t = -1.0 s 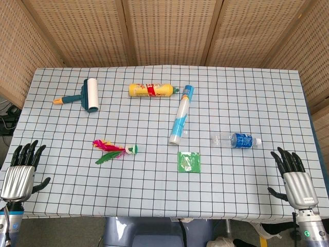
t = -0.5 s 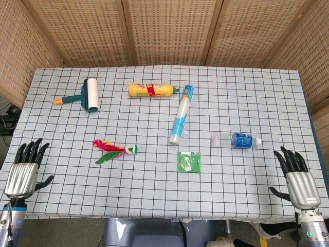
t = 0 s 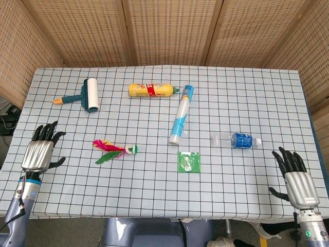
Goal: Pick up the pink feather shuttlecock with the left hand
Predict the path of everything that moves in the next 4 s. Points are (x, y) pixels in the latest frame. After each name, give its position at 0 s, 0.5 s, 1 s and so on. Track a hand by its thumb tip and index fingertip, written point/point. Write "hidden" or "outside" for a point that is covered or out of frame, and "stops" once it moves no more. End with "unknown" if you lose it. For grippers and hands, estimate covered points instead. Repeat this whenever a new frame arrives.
pink feather shuttlecock: (116, 151) (116, 151) (116, 151) (116, 152) (116, 151) (114, 147) (108, 140) (108, 140) (117, 147)
left robot hand: (65, 158)/(65, 133) (82, 149)/(85, 133) (96, 150)/(99, 137) (99, 149)/(101, 141) (100, 146)/(101, 142) (100, 138)/(101, 134) (102, 129)/(104, 125) (104, 125)/(106, 121) (103, 131)/(109, 114)
right robot hand: (269, 188)/(272, 152) (270, 187)/(273, 151) (270, 187)/(274, 151) (271, 186)/(276, 150) stops

